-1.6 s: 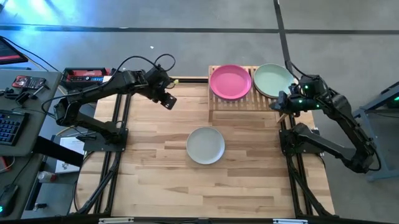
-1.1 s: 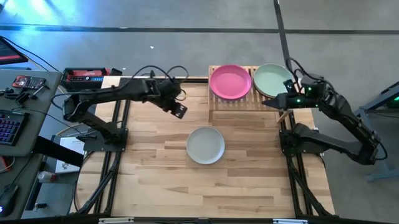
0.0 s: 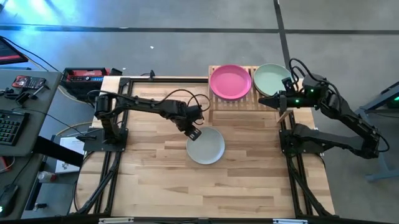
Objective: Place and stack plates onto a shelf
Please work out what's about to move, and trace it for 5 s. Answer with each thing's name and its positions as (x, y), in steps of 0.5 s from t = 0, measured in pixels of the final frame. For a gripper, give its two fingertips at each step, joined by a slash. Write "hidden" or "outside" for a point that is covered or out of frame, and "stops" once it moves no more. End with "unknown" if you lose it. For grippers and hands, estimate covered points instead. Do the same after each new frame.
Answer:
light grey plate: (206, 145) (206, 145) (206, 145) (207, 146) (206, 149) (198, 150) (187, 148) (182, 148) (186, 150) (191, 148) (193, 147)
robot's left gripper: (189, 131)/(191, 133) (191, 131)/(193, 133) (191, 132)/(193, 135) (192, 135)/(194, 137) (193, 138)/(193, 138) (189, 139)/(189, 139) (174, 131)/(174, 131) (169, 133)/(169, 133) (175, 134)/(175, 134) (180, 131)/(180, 131) (181, 130)/(181, 131)
robot's right gripper: (258, 100)/(258, 100) (258, 100)/(258, 100) (258, 100)/(258, 100) (257, 102)/(257, 101) (255, 104)/(256, 103) (250, 106)/(251, 106) (231, 111)/(232, 110) (211, 135)/(213, 134) (206, 144)/(208, 143) (206, 144)/(209, 143) (209, 144)/(210, 144)

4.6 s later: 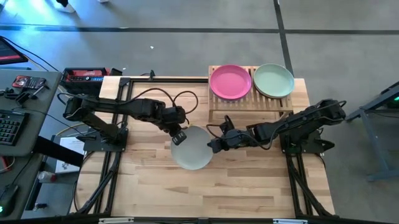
light grey plate: (192, 147) (193, 147) (195, 148) (203, 150) (221, 135) (247, 107) (271, 81) (276, 76) (276, 76) (276, 78) (275, 80)
robot's left gripper: (180, 131)/(180, 131) (181, 130)/(181, 131) (182, 131)/(184, 135) (183, 132)/(185, 136) (186, 116)/(188, 120) (185, 99)/(187, 103) (181, 91)/(184, 94) (179, 90)/(181, 94) (175, 93)/(177, 97) stops
robot's right gripper: (207, 144)/(209, 144) (209, 144)/(210, 144) (211, 144)/(211, 144) (217, 147)/(217, 147) (236, 136)/(236, 136) (263, 111)/(263, 111) (285, 90)/(285, 90) (289, 87)/(289, 87) (287, 89)/(287, 89) stops

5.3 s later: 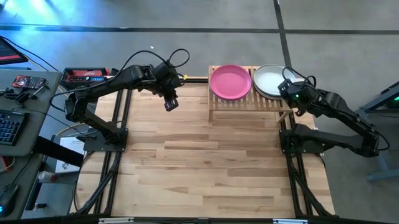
robot's left gripper: (175, 92)/(177, 96) (175, 92)/(177, 96) (176, 92)/(177, 96) (177, 91)/(179, 95) (177, 91)/(179, 95) (171, 96)/(173, 99) (166, 95)/(168, 99) (156, 95)/(156, 100) (141, 111)/(140, 115) (139, 112)/(139, 116) (151, 108)/(152, 111)
robot's right gripper: (280, 92)/(283, 95) (278, 92)/(280, 96) (275, 95)/(277, 99) (278, 94)/(280, 98) (273, 92)/(276, 95) (254, 69)/(256, 68) (222, 86)/(223, 83) (209, 117)/(210, 114) (209, 116)/(210, 112) (210, 114)/(211, 111) (210, 110)/(212, 107)

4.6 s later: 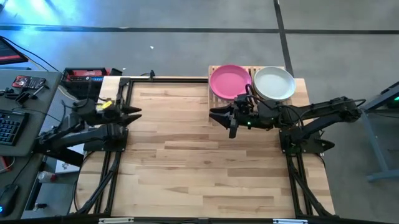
robot's left gripper: (141, 110)/(141, 115) (152, 109)/(154, 112) (155, 110)/(157, 114) stops
robot's right gripper: (210, 114)/(211, 110) (210, 111)/(212, 107) (211, 114)/(212, 110) (258, 104)/(257, 98) (261, 115)/(261, 109) (249, 128)/(249, 123) (247, 134)/(247, 130) (246, 138)/(246, 134) stops

